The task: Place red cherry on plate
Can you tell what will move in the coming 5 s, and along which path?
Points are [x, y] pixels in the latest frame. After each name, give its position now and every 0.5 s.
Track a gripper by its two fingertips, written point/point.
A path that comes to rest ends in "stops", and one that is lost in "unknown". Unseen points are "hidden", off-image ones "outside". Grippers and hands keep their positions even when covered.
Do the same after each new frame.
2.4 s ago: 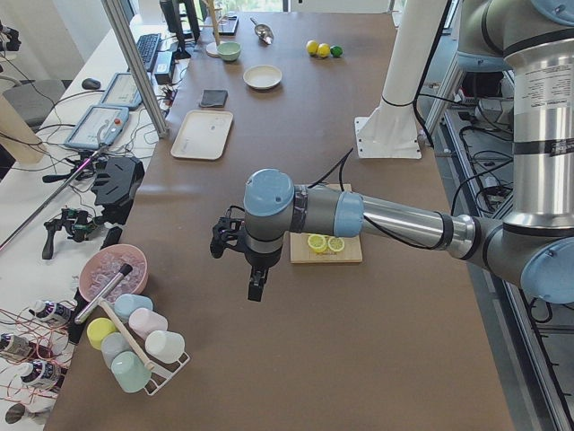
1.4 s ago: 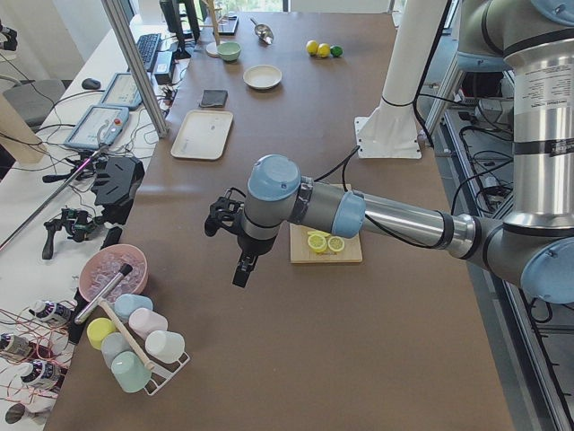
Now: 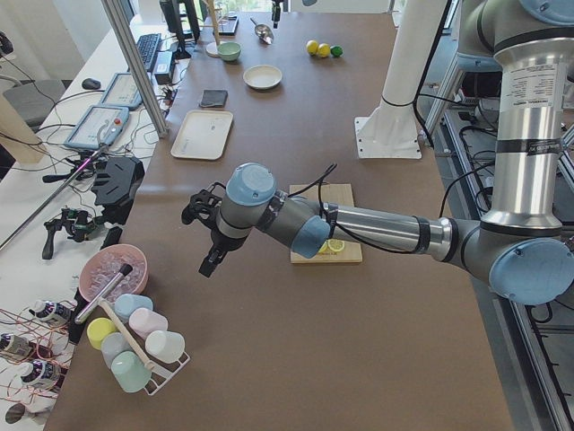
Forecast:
cream round plate: [263, 77] [263, 77] [263, 77] [263, 78] [265, 86] [271, 104] [276, 121] [278, 131] [279, 137] stops
robot's left gripper: [207, 272]/[226, 246] [207, 270]/[226, 244] [205, 267]/[225, 242] [204, 266]/[224, 240] [204, 266]/[224, 240] [206, 266]/[225, 241] [207, 267]/[226, 241] [213, 271]/[232, 245] [230, 261]/[242, 232] [264, 237]/[268, 210] [283, 224]/[284, 200]
robot's right gripper: [273, 39]/[272, 31] [269, 68]/[269, 61] [269, 71]/[270, 65] [269, 72]/[270, 69] [268, 71]/[268, 71] [271, 83]/[272, 83] [283, 113]/[284, 112] [285, 125]/[286, 123] [269, 100]/[274, 92] [262, 58]/[264, 49] [266, 29]/[265, 21]

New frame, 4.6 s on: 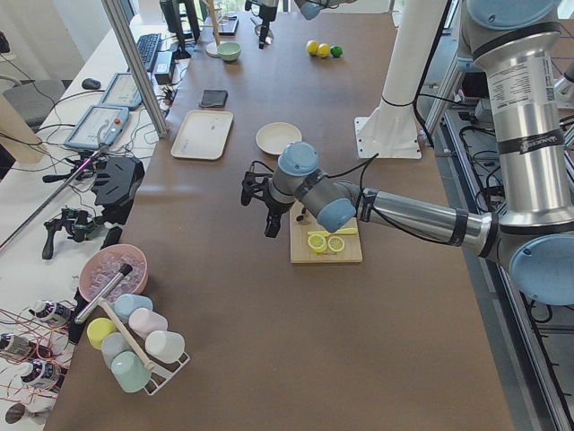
dark red cherry: [301, 215] [301, 215] [301, 216] [300, 216] [299, 216] [295, 210] [285, 179] [274, 148] [271, 142] [268, 137] hidden
robot's left gripper: [269, 232]/[272, 206] [285, 222]/[286, 200] [297, 221]/[299, 203] [301, 226]/[303, 213] [301, 227]/[303, 217] [299, 217]/[299, 215] [289, 188]/[290, 186] [277, 148]/[277, 147] [274, 134]/[274, 131] [266, 144]/[268, 127] [242, 169]/[248, 150]
robot's right gripper: [262, 49]/[263, 41] [268, 25]/[267, 17] [271, 20]/[269, 12] [271, 19]/[270, 11] [271, 19]/[270, 11] [271, 18]/[270, 11] [271, 18]/[270, 11] [272, 18]/[271, 10] [273, 18]/[272, 10] stops

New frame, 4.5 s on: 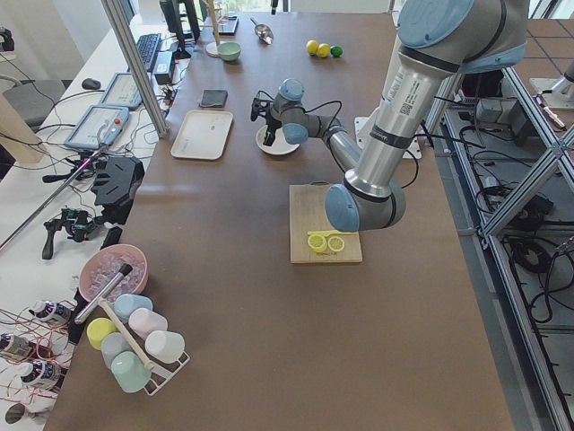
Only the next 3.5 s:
robot's left gripper: [266, 143]/[268, 127] [242, 168]/[249, 149] [210, 214]/[225, 194] [219, 295]/[235, 265] [251, 328]/[259, 293] stops
robot's right gripper: [273, 17]/[273, 10] [275, 15]/[275, 7] [282, 10]/[280, 2] [291, 1]/outside [296, 2]/outside stops

